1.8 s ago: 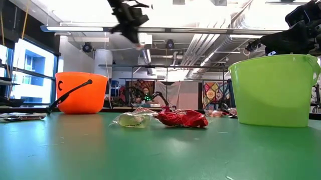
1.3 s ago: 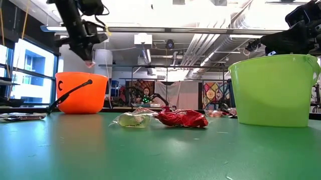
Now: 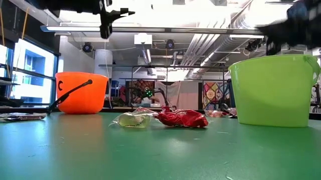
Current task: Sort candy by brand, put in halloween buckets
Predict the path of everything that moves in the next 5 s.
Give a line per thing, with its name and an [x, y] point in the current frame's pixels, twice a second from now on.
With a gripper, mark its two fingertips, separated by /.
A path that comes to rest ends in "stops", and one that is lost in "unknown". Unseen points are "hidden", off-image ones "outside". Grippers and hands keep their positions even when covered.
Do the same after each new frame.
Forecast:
teal candy in clear wrapper: hidden hidden hidden hidden hidden hidden hidden [256, 3] [169, 29] [109, 49] [91, 63]
robot's left gripper: [135, 13]/[135, 1] [133, 18]/[133, 8] [131, 25]/[132, 15] [129, 24]/[129, 15] [128, 27]/[128, 18] [128, 27]/[128, 17] [128, 26]/[128, 17] [128, 8]/outside outside outside outside
robot's right gripper: [257, 23]/[257, 23] outside [286, 4]/[287, 15] outside outside outside outside [252, 6]/[252, 7] [146, 28]/[146, 28] [103, 43]/[103, 43] [92, 58]/[92, 59]

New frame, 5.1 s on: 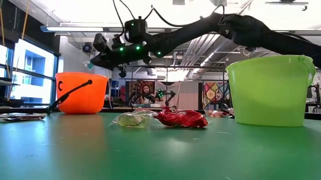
orange-red candy in clear wrapper: [214, 114] [214, 114] [214, 114] [214, 114] [214, 114] [214, 114] [207, 109] [144, 67] [103, 56] hidden hidden
robot's right gripper: [91, 60]/[92, 61] [88, 54]/[95, 65] [129, 53]/[135, 59] [196, 82]/[203, 86] [202, 104]/[208, 104] [205, 114]/[210, 113] [206, 113]/[206, 113] [137, 63]/[137, 63] [105, 52]/[105, 52] [96, 59]/[99, 64] [112, 50]/[119, 59]

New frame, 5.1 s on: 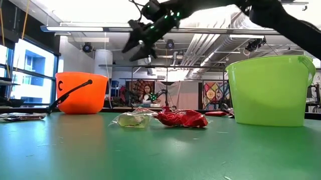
red candy in clear wrapper: hidden hidden hidden hidden [127, 73] [114, 65] [99, 62] [98, 71] hidden hidden hidden
robot's right gripper: [123, 52]/[130, 60] [173, 81]/[178, 90] [166, 103]/[181, 109] [166, 119]/[180, 121] [161, 103]/[162, 103] [114, 57]/[114, 57] [96, 59]/[96, 59] [94, 58]/[98, 65] [117, 49]/[124, 57] [178, 70]/[183, 74] [228, 82]/[244, 83]

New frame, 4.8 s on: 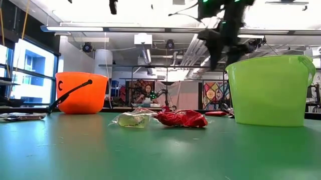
robot's left gripper: outside [146, 2]/outside outside outside outside outside outside [130, 25]/[131, 17] [129, 44]/[130, 35] stops
robot's right gripper: [213, 71]/[225, 74] [232, 101]/[250, 101] [234, 107]/[244, 108] [232, 113]/[240, 114] [236, 110]/[236, 110] [209, 63]/[209, 63] [219, 66]/[219, 66] [227, 72]/[229, 73] [229, 98]/[242, 99] [231, 98]/[244, 97] [237, 101]/[247, 101]

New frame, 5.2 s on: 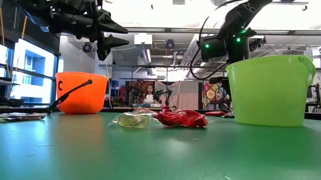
dark pink candy in clear wrapper: [235, 112] [235, 112] [234, 112] [210, 81] [156, 53] hidden hidden hidden hidden hidden hidden
robot's left gripper: [129, 43]/[128, 34] [128, 44]/[128, 35] [128, 46]/[127, 36] [129, 10]/outside outside outside outside outside outside outside outside
robot's right gripper: [237, 108]/[247, 109] [236, 113]/[246, 114] [236, 116]/[239, 116] [216, 87]/[216, 87] [152, 43]/[152, 43] [113, 61]/[113, 61] [95, 63]/[95, 63] [91, 61]/[97, 71] [119, 54]/[126, 64] [175, 53]/[180, 59] [282, 0]/[284, 25]

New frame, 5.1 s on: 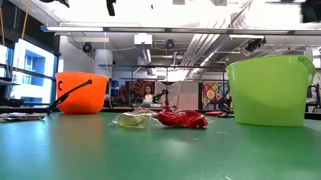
yellow-green candy in clear wrapper: hidden hidden hidden hidden hidden [167, 25] [107, 50] [91, 54] hidden hidden hidden
robot's right gripper: outside outside outside outside outside [150, 26]/[150, 26] [98, 44]/[99, 44] [91, 53]/[93, 54] [89, 56]/[98, 65] [120, 45]/[126, 55] [169, 54]/[170, 64]

